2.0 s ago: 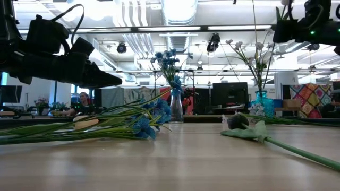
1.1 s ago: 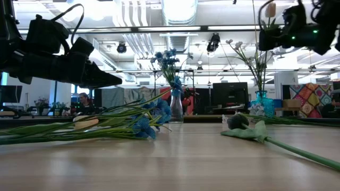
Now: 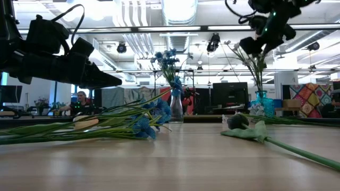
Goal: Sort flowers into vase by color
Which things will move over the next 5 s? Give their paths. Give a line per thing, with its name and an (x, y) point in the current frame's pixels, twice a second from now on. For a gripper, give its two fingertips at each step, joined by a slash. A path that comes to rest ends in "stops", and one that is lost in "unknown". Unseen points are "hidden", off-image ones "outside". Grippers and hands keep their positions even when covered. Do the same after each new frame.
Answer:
black tulip: (109, 124) (109, 124) (109, 124) (109, 124) (109, 124) (109, 124) (123, 102) (155, 55) (172, 33) (174, 41) (174, 52)
robot's left gripper: (121, 83)/(121, 83) (121, 83)/(121, 82) (120, 87)/(119, 87) (118, 115)/(117, 115) (112, 112)/(113, 114) (112, 124)/(113, 126) (140, 99)/(140, 99) (163, 28)/(163, 28) (178, 22)/(178, 22) (177, 27)/(177, 27) (179, 45)/(179, 45)
robot's right gripper: (254, 55)/(264, 51) (253, 36)/(262, 34) (249, 20)/(249, 20) (242, 22)/(242, 23) (245, 28)/(245, 28) (237, 34)/(237, 34) (235, 36)/(235, 36) (231, 36)/(231, 36) (230, 33)/(230, 33) stops

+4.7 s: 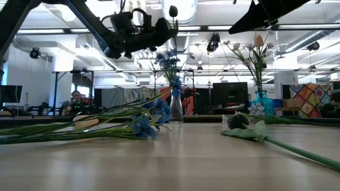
black tulip: (175, 44) (174, 56) (173, 69) (172, 72) (178, 73) stops
robot's left gripper: (177, 31)/(177, 31) (180, 51)/(180, 51) (179, 68)/(180, 67) (170, 74)/(173, 73) (156, 73)/(157, 74) (134, 73)/(134, 73) (90, 84)/(88, 83) (45, 92)/(43, 91) (43, 103)/(41, 101) (42, 107)/(40, 105) (45, 105)/(43, 103)
robot's right gripper: (230, 33)/(230, 33) (229, 33)/(229, 33) (229, 33)/(229, 33) (229, 33)/(229, 33) (228, 27)/(228, 27) (231, 32)/(231, 32) (241, 39)/(241, 39) (260, 73)/(260, 72) (271, 102)/(274, 101) (275, 124)/(280, 121) (269, 113)/(270, 113)

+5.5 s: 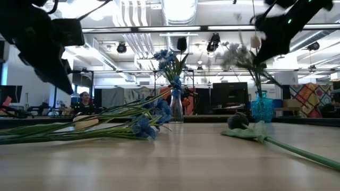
white flower bunch: (249, 63) (265, 21) (273, 15) (272, 23) (271, 30) (270, 38) (268, 36) (267, 40) (265, 57) (273, 66) (279, 66)
robot's left gripper: (71, 92)/(69, 89) (85, 86)/(84, 84) (95, 87)/(93, 85) (119, 76)/(117, 74) (131, 70)/(130, 67) (131, 70)/(130, 68) (131, 70)/(130, 68) (131, 70)/(130, 68) (131, 70)/(130, 68) (131, 70)/(130, 68) (130, 73)/(129, 70)
robot's right gripper: (254, 62)/(255, 62) (265, 20)/(265, 20) (267, 13)/(268, 13) (268, 27)/(268, 27) (264, 33)/(264, 33) (266, 47)/(266, 47) (266, 41)/(266, 41) (263, 44)/(263, 44) (261, 55)/(265, 55) (259, 64)/(268, 62) (261, 55)/(271, 53)

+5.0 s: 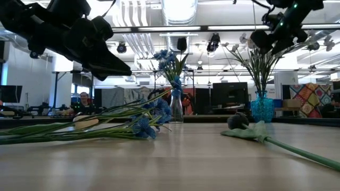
blue flower bunch: (107, 121) (107, 121) (107, 121) (109, 127) (118, 127) (130, 85) (148, 27) (162, 28) (170, 42) (173, 53) (175, 64)
robot's left gripper: (130, 73)/(129, 70) (123, 76)/(121, 74) (102, 83)/(100, 80) (76, 123)/(65, 120) (69, 137)/(63, 138) (120, 81)/(120, 81) (152, 30)/(152, 30) (163, 33)/(163, 33) (176, 45)/(176, 45) (177, 60)/(177, 60) (176, 68)/(178, 68)
robot's right gripper: (261, 55)/(271, 53) (257, 41)/(265, 40) (252, 23)/(260, 24) (253, 24)/(261, 24) (253, 20)/(261, 21) (252, 12)/(257, 14) outside/(247, 0) outside outside outside outside

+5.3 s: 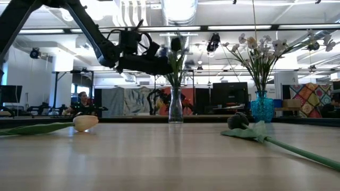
peach tulip: (48, 127) (48, 127) (48, 127) (48, 127) (48, 127) (48, 127) (47, 127) (52, 126) (110, 93) (157, 54) (171, 42)
robot's left gripper: (175, 70)/(178, 70) (168, 70)/(171, 70) (151, 67)/(153, 68) (144, 72)/(144, 72) (121, 64)/(121, 64) (65, 83)/(64, 83) (35, 120)/(30, 120) (38, 133)/(35, 133) (128, 87)/(128, 87) (168, 31)/(168, 31) (181, 13)/(181, 13)
robot's right gripper: outside outside (227, 8)/(227, 8) (233, 9)/(233, 9) (229, 34)/(229, 34) (230, 43)/(230, 43) (230, 44)/(230, 44) (230, 44)/(230, 45) (231, 50)/(231, 50) (216, 48)/(216, 51) (186, 31)/(186, 39)

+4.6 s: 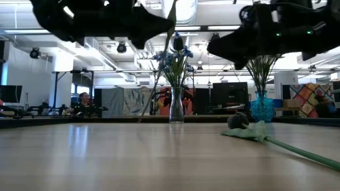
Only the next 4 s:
peach tulip: (166, 47) (172, 41) (178, 36) (209, 22) (254, 27) (258, 31) (262, 35) (259, 42) (256, 52)
robot's left gripper: (173, 24)/(173, 24) (181, 13)/(181, 13) (182, 10)/(182, 10) (177, 28)/(177, 24) (164, 34)/(163, 31) stops
robot's right gripper: (209, 46)/(208, 51) (182, 30)/(183, 37) (175, 27)/(175, 29) (206, 18)/(206, 18) (249, 17)/(249, 17) (261, 22)/(261, 22) (257, 32)/(257, 32) (255, 40)/(255, 40) (252, 46)/(253, 46)

